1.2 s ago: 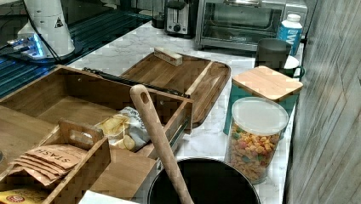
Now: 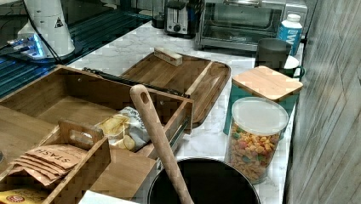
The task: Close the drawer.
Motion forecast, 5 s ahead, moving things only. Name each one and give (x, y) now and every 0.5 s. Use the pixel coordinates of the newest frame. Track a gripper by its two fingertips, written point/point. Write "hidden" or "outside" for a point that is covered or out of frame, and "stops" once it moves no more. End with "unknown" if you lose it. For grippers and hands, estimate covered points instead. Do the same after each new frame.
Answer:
wooden drawer with black handle: (106, 111) (106, 111) (106, 111) (104, 112) (102, 114) (88, 125) (74, 138) (56, 154) (45, 164) stops
bag of potato chips: (124, 130) (124, 130) (124, 130) (123, 131) (122, 133) (113, 144) (107, 150) hidden hidden hidden hidden
black robot gripper: (189, 25)/(192, 25) (171, 50)/(175, 51) (153, 76)/(157, 77) (147, 89)/(151, 90) (148, 92)/(152, 94) (137, 103)/(141, 104) (125, 116)/(129, 117) (111, 132)/(115, 133) (103, 142)/(107, 143) stops

